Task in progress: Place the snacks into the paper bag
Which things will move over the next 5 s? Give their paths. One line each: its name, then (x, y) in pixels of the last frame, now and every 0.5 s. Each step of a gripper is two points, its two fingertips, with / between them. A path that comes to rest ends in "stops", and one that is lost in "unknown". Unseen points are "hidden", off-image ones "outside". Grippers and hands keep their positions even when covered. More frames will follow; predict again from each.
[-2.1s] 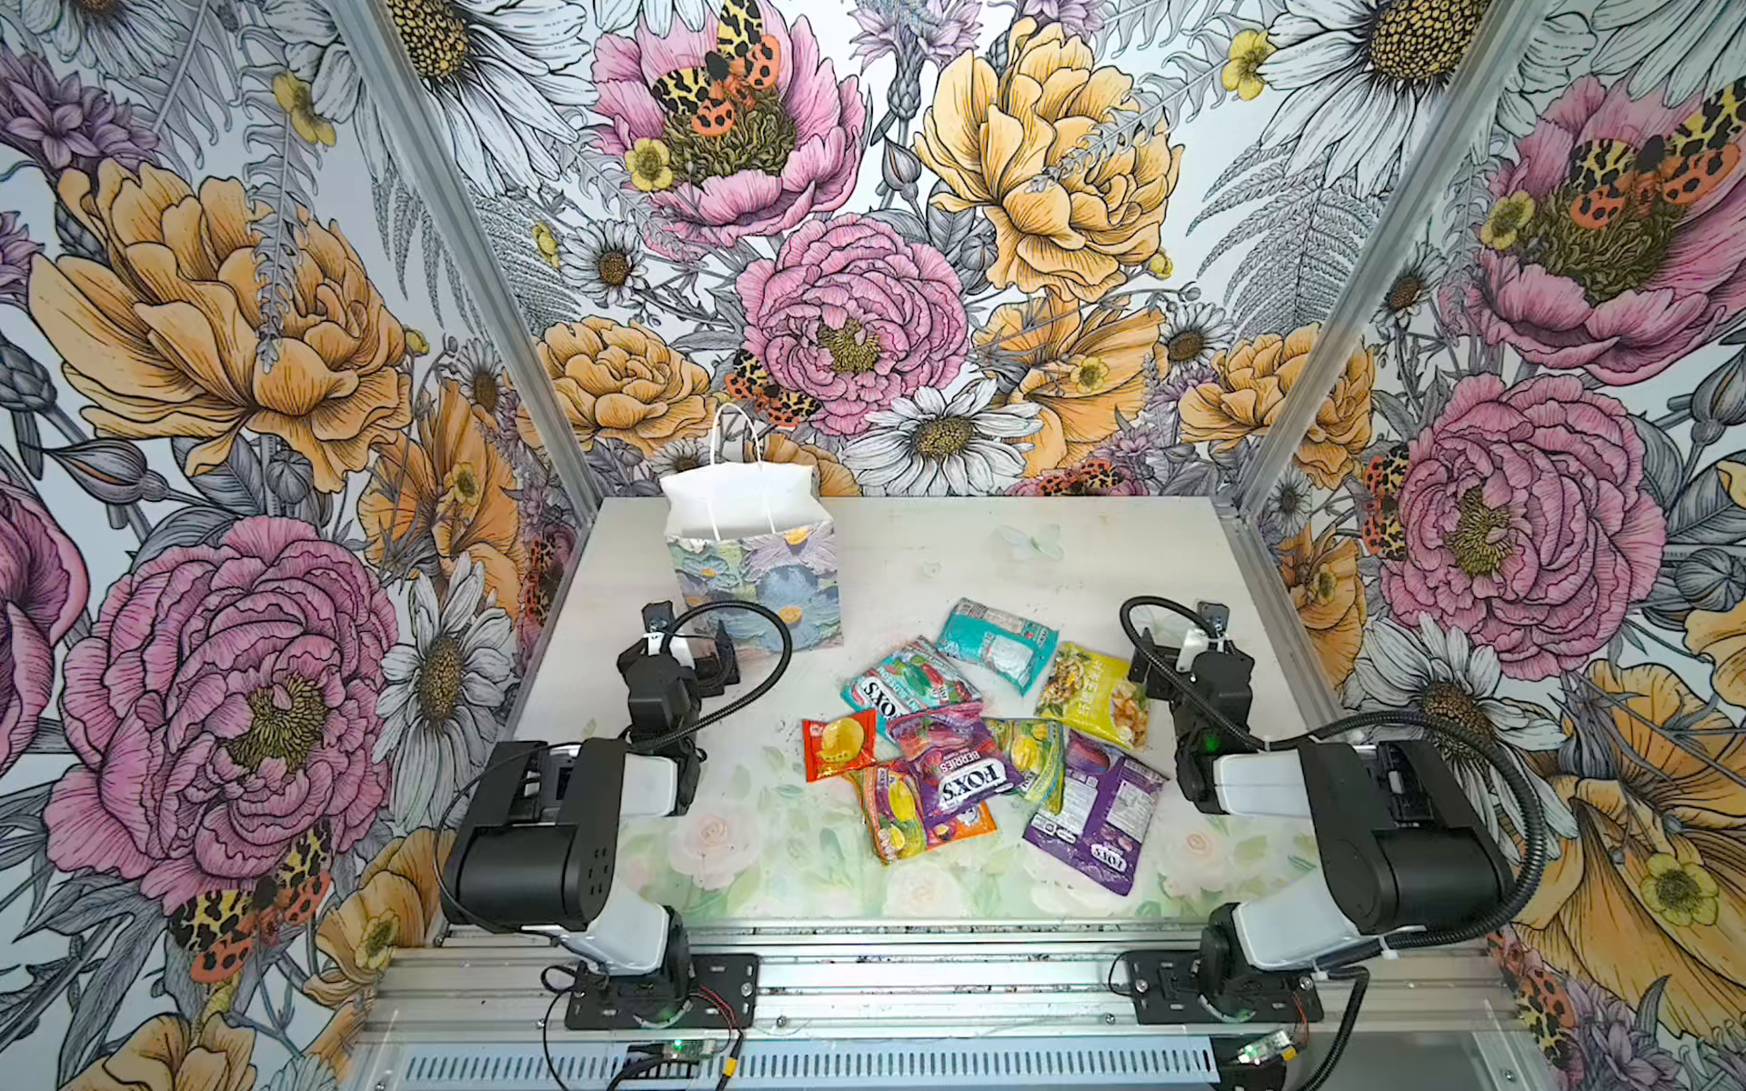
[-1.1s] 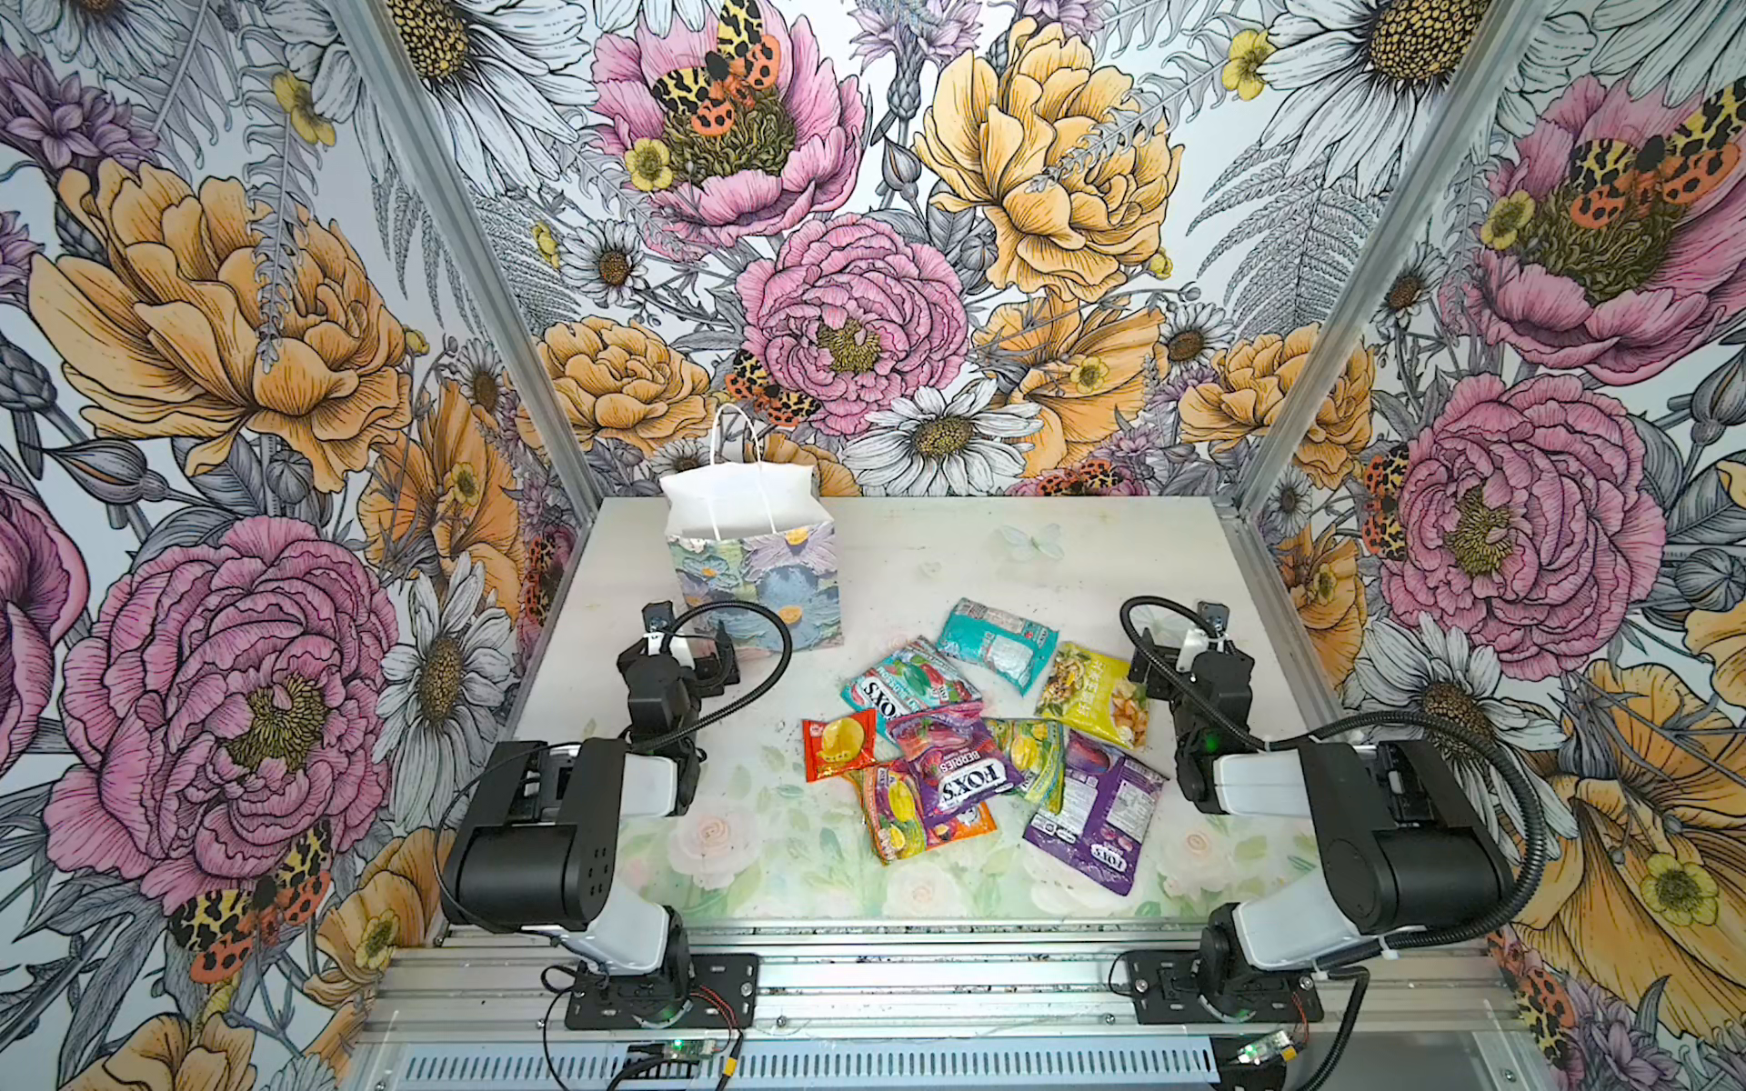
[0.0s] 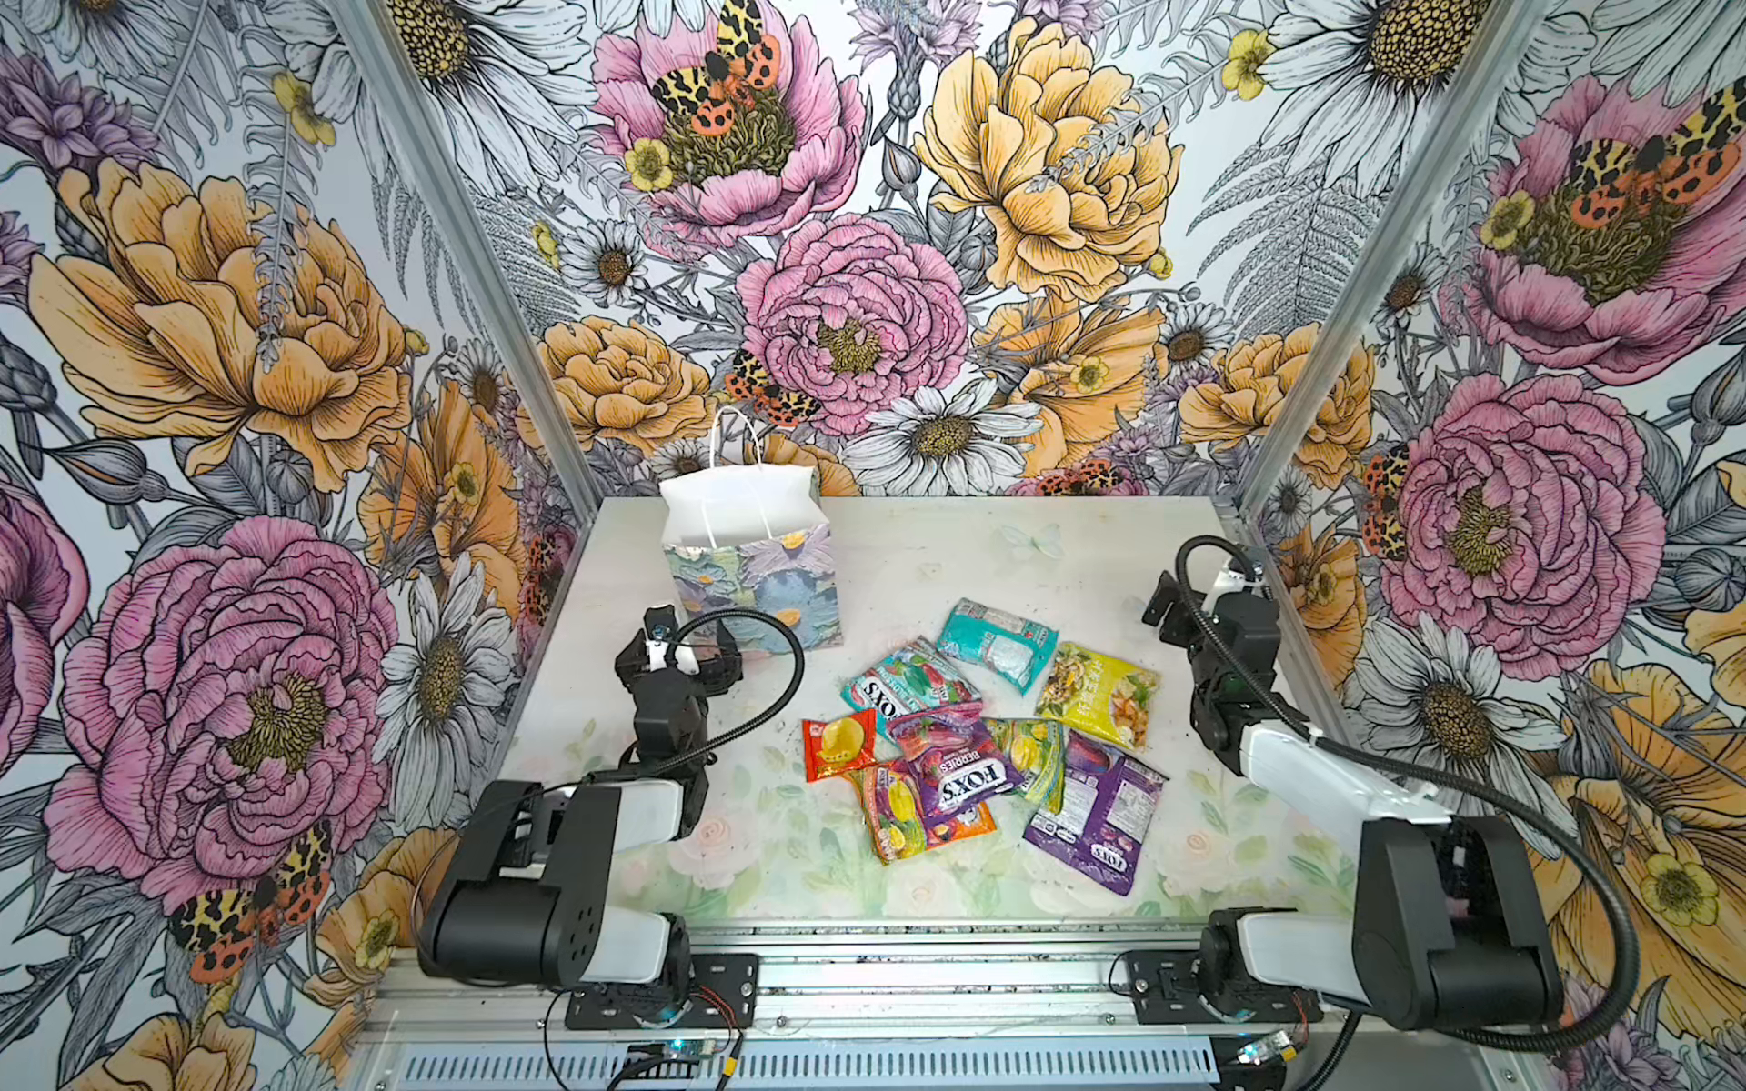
robot's left gripper: (645, 632)/(716, 620) (583, 596)/(650, 562) (556, 496)/(596, 465) (652, 530)/(697, 506) (679, 540)/(704, 530) (684, 572)/(695, 567) (652, 593)/(700, 566) (613, 499)/(670, 477) (633, 501)/(686, 488) (671, 499)/(718, 491) (693, 508)/(703, 505)
robot's right gripper: (1167, 576)/(1238, 598) (1158, 584)/(1209, 612) (1115, 627)/(1161, 653) (1094, 639)/(1140, 662) (1073, 642)/(1118, 662) (1027, 637)/(1071, 651) (998, 622)/(1039, 634) (1003, 623)/(1043, 638) (1005, 632)/(1044, 649) (1008, 647)/(1048, 665) (1004, 651)/(1044, 668)

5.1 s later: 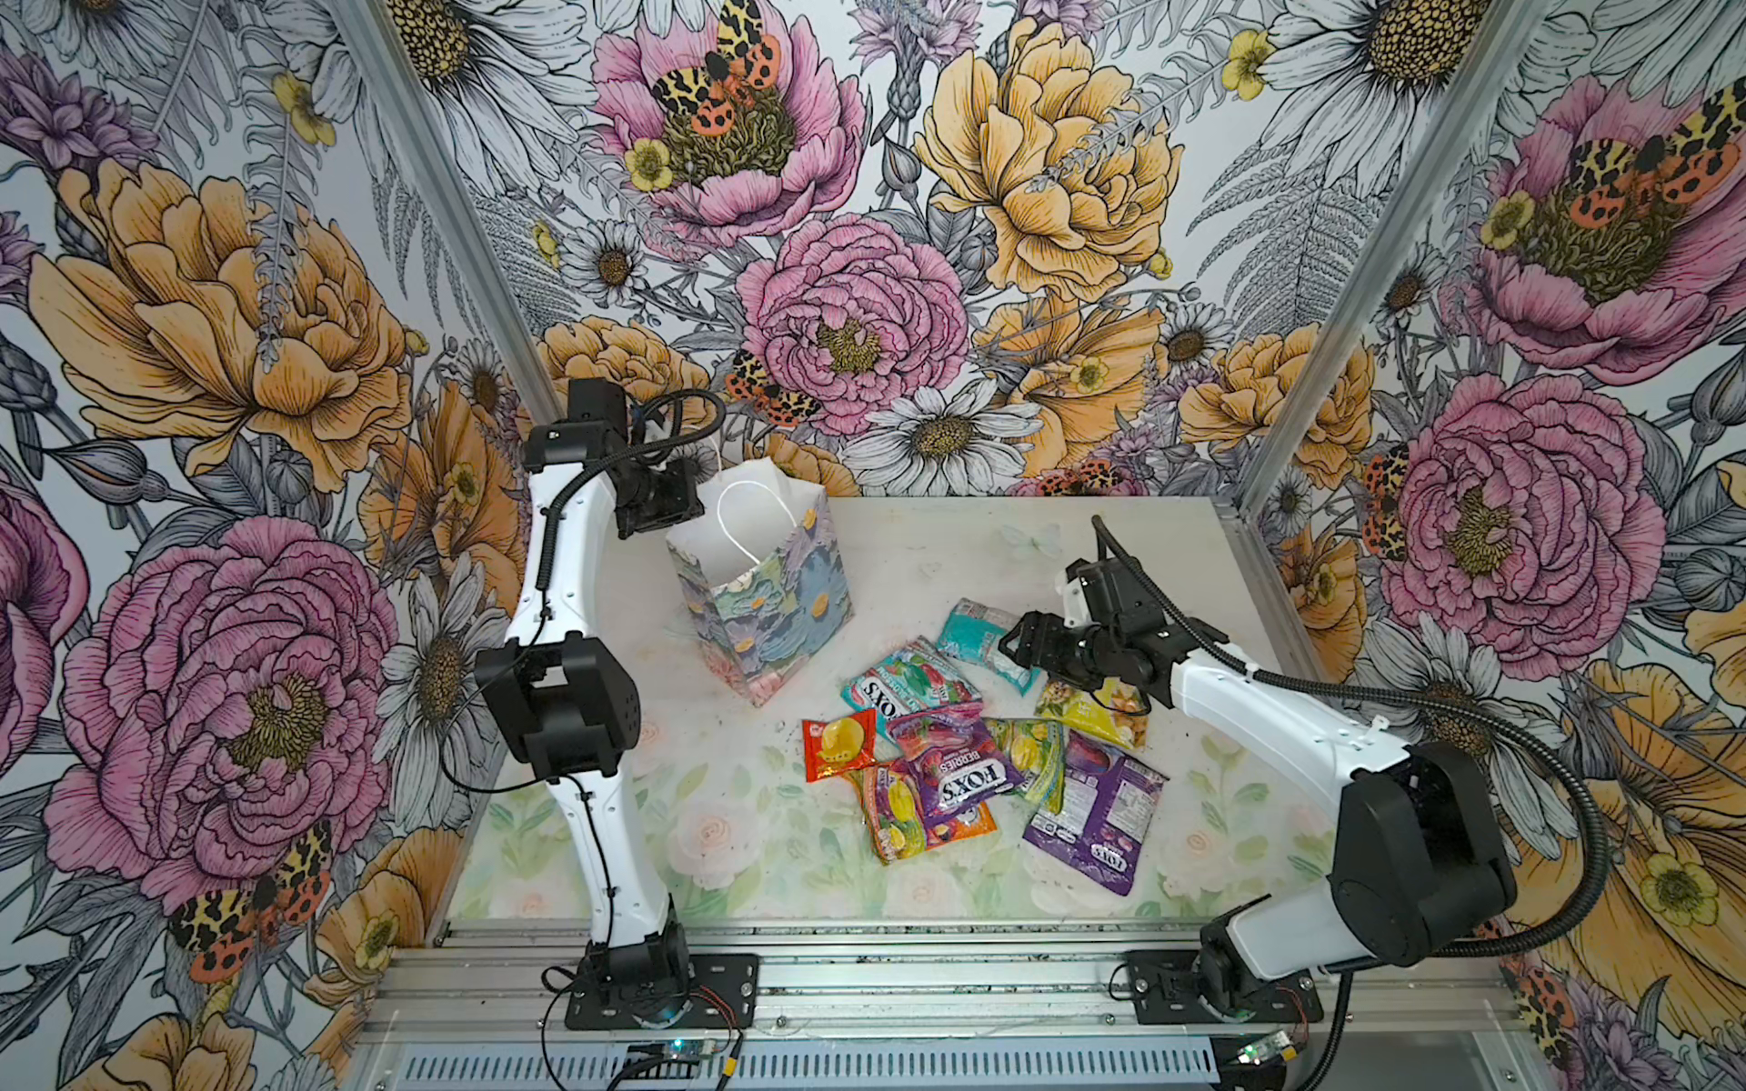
floral paper bag: (758, 578) (764, 572) (771, 565) (780, 556) (778, 565) (780, 565) (781, 565) (783, 565) stops
pink-purple Fox's candy bag: (952, 761) (952, 761) (952, 761) (952, 764) (950, 763) (942, 758) (932, 690) (924, 564) (930, 451) (895, 413) (854, 391)
robot's left gripper: (694, 513)/(701, 510) (691, 525)/(719, 514) (709, 522)/(720, 517) (717, 520)/(717, 520) (722, 523)/(722, 523) (721, 523)/(721, 523) (724, 523)/(724, 523) (731, 522)/(731, 522) (737, 522)/(737, 522) (746, 520)/(746, 520) (751, 519)/(751, 519)
robot's right gripper: (1000, 646)/(1040, 662) (984, 653)/(1023, 665) (968, 728)/(1006, 737) (960, 759)/(999, 764) (965, 758)/(999, 761) (976, 744)/(977, 744) (954, 670)/(955, 670) (940, 540)/(941, 540) (950, 433)/(951, 434) (918, 366)/(919, 366) (885, 359)/(886, 360)

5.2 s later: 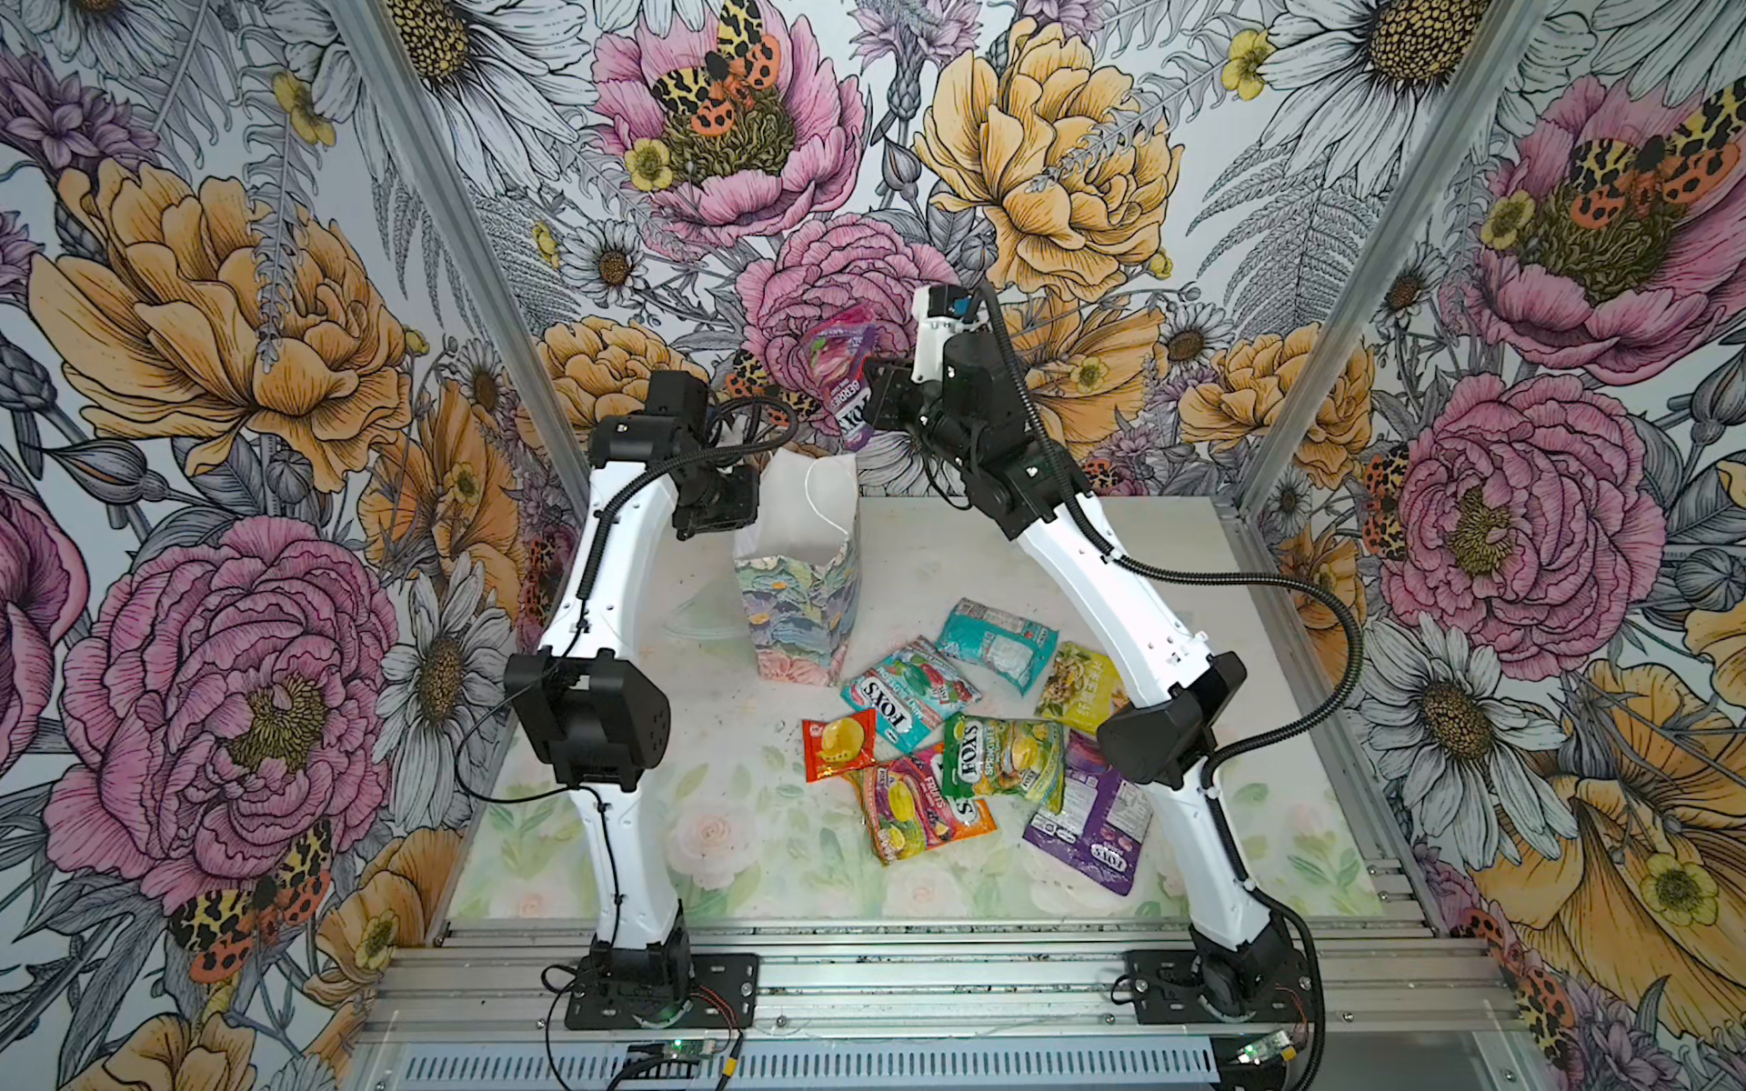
pink-purple Fox's candy bag: (838, 382) (824, 405) (814, 430) (821, 466) (819, 483) (819, 497) (814, 511) hidden hidden hidden hidden
robot's right gripper: (866, 363)/(867, 363) (829, 374)/(830, 374) (832, 415)/(833, 415) (837, 445)/(838, 445) (834, 464)/(835, 464) (830, 475)/(831, 475) (820, 501)/(821, 501) (805, 498)/(816, 499) (789, 474)/(822, 475) (837, 484)/(885, 478) (1004, 658)/(1056, 666)

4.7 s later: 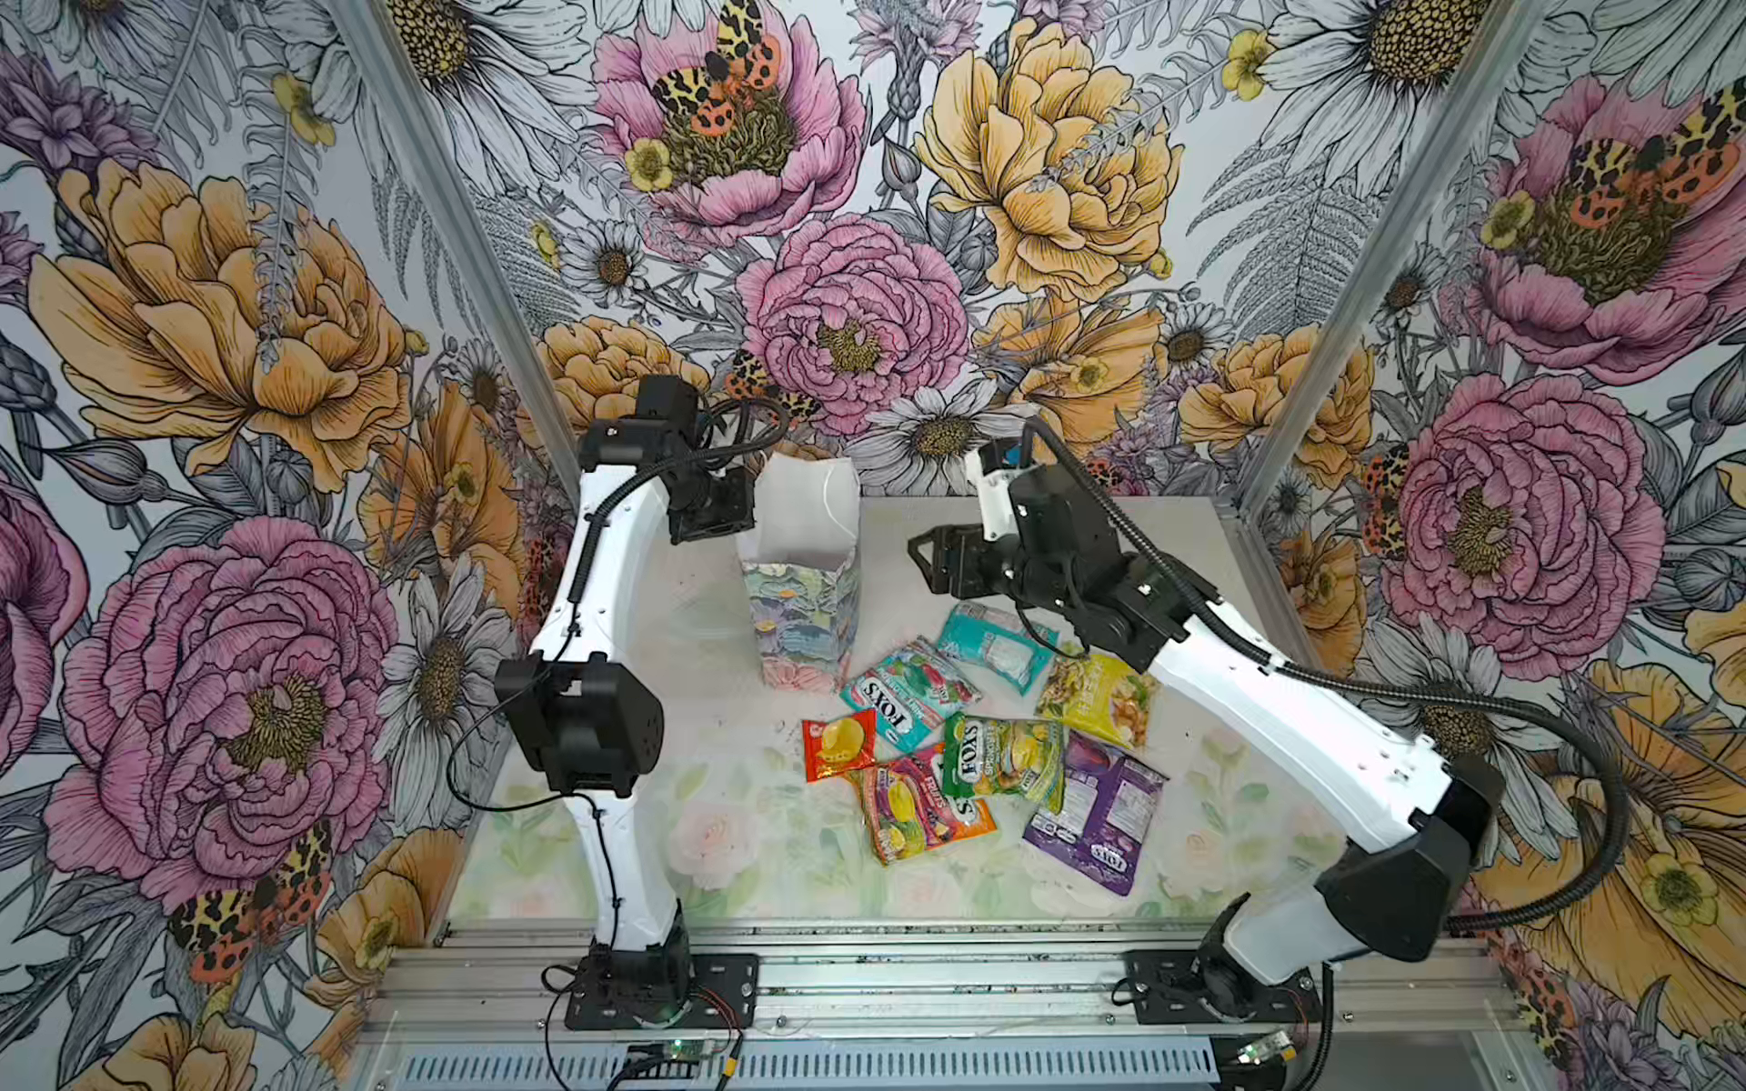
dark purple snack bag: (1097, 810) (1097, 810) (1097, 810) (1097, 810) (1097, 810) (1092, 805) (1084, 790) (1092, 765) (1113, 722) (1099, 663) (1037, 581)
robot's right gripper: (913, 544)/(964, 540) (1029, 717)/(1093, 732) (1077, 775)/(1141, 802) (1101, 807)/(1151, 835) (1104, 813)/(1151, 842) (1097, 806)/(1136, 834) (1104, 805)/(1106, 807) (1101, 755)/(1105, 757) (1107, 718)/(1111, 720) (1102, 656)/(1106, 657) (1033, 577)/(1037, 578)

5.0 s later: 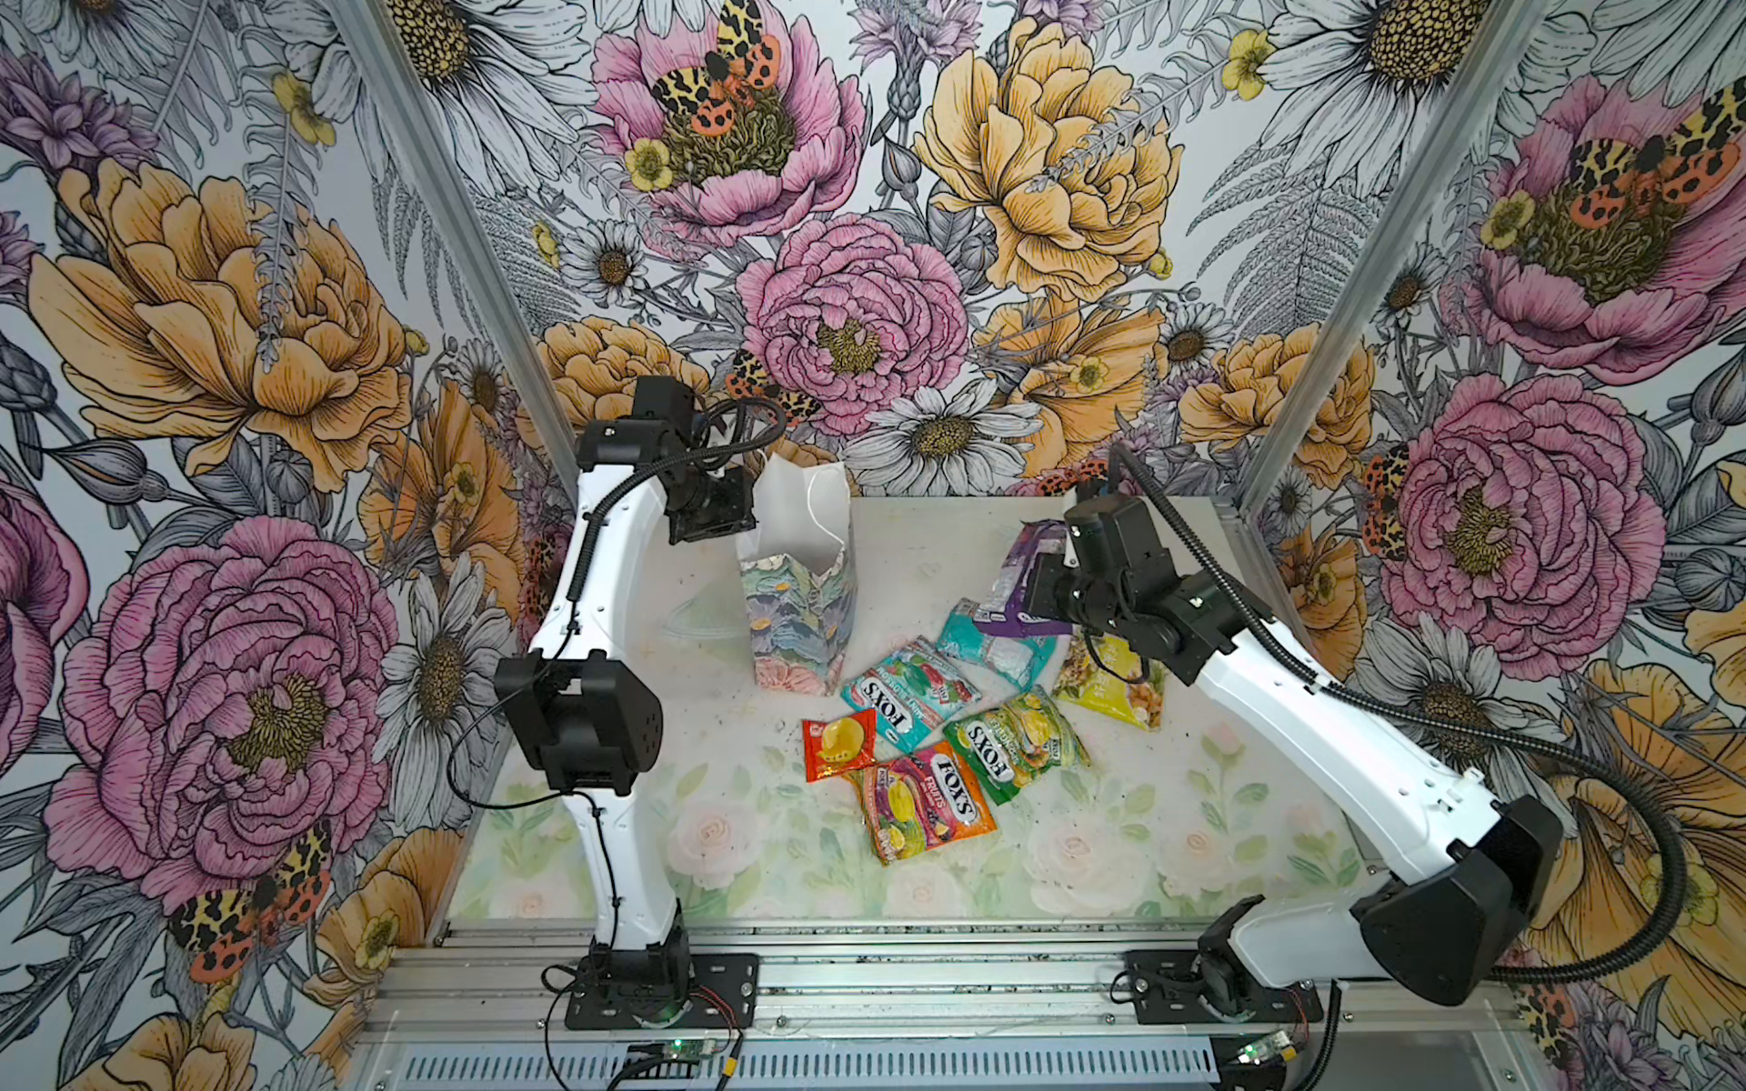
dark purple snack bag: (1037, 581) (968, 477) (909, 411) (853, 390) (831, 420) (822, 449) (832, 449) (817, 473) (808, 490) (808, 507) (813, 521)
robot's right gripper: (1033, 577)/(1037, 578) (965, 463)/(969, 464) (915, 396)/(919, 396) (854, 395)/(857, 395) (819, 412)/(823, 412) (832, 442)/(836, 442) (844, 453)/(847, 453) (821, 471)/(825, 470) (804, 476)/(808, 475) (814, 512)/(818, 512) (815, 518)/(819, 518)

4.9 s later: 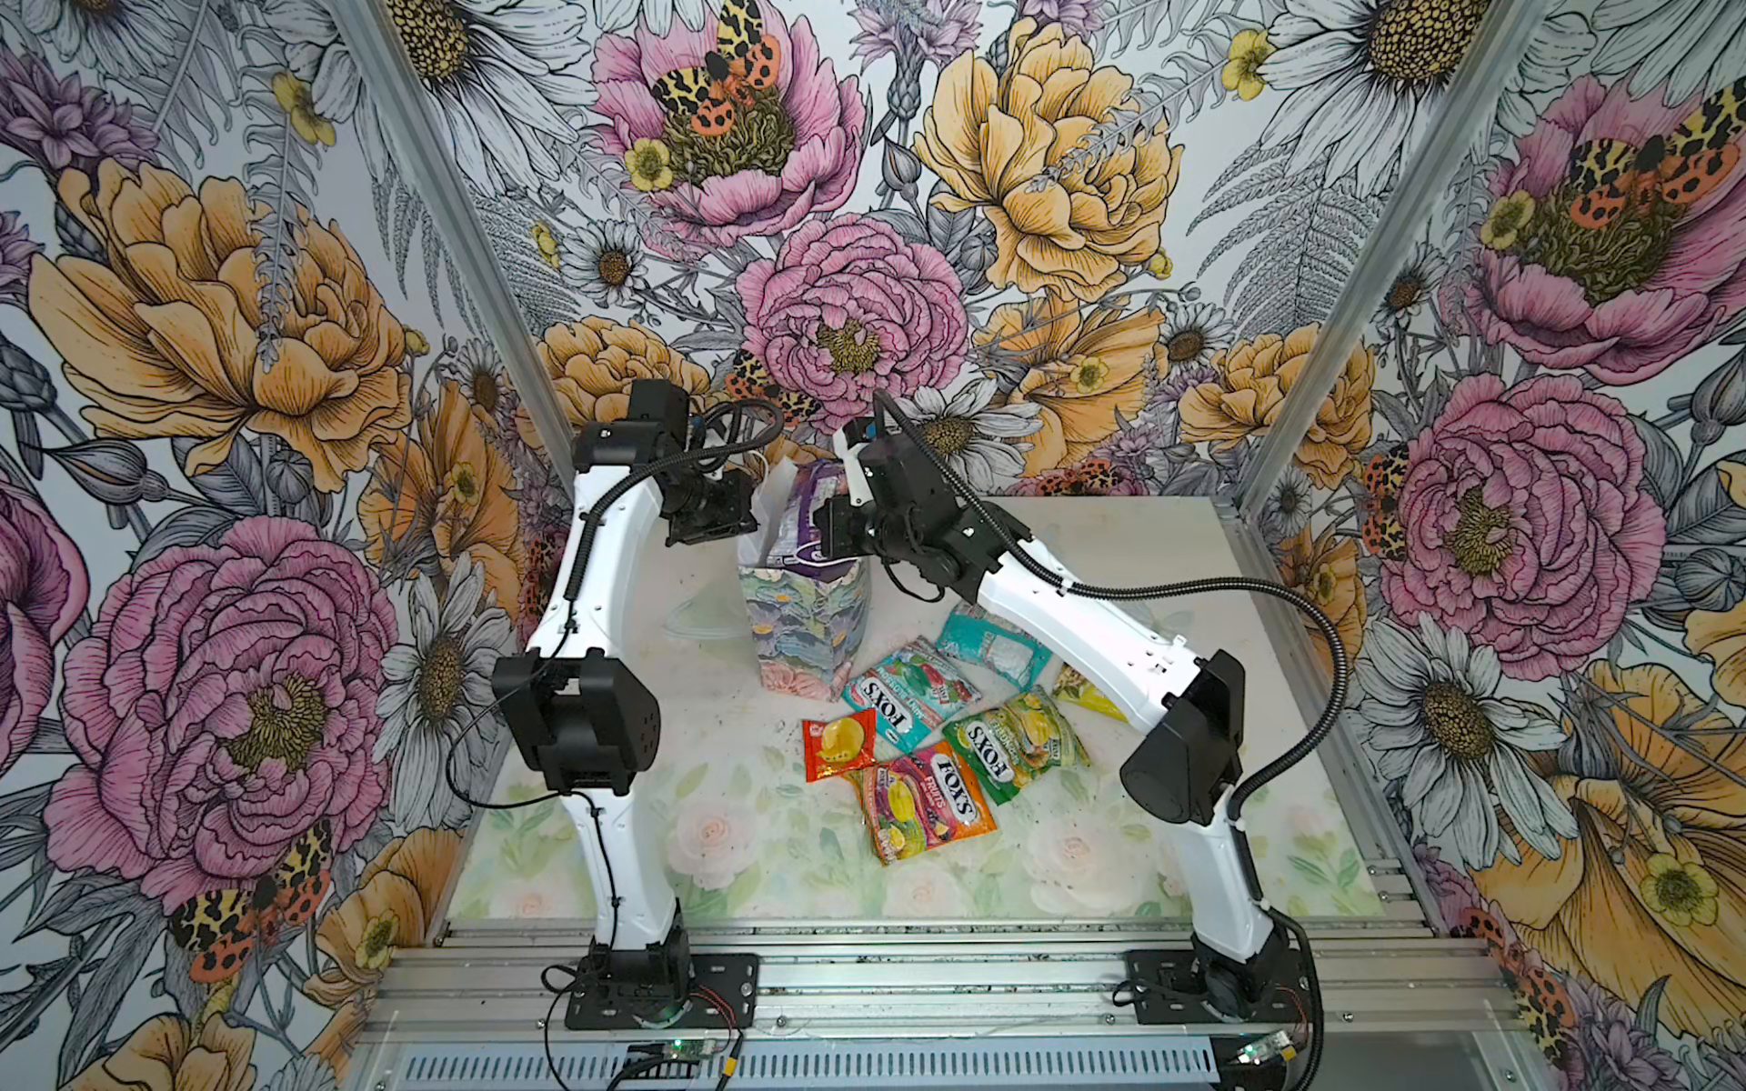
robot's right gripper: (817, 517)/(820, 517) (812, 530)/(816, 530) (801, 492)/(841, 491) (871, 451)/(933, 451) (1004, 592)/(1071, 602) (1099, 659)/(1152, 690) (1143, 668)/(1187, 698) (1143, 667)/(1179, 693) (1135, 672)/(1166, 696) (1137, 678)/(1151, 691) (1140, 682)/(1141, 683)

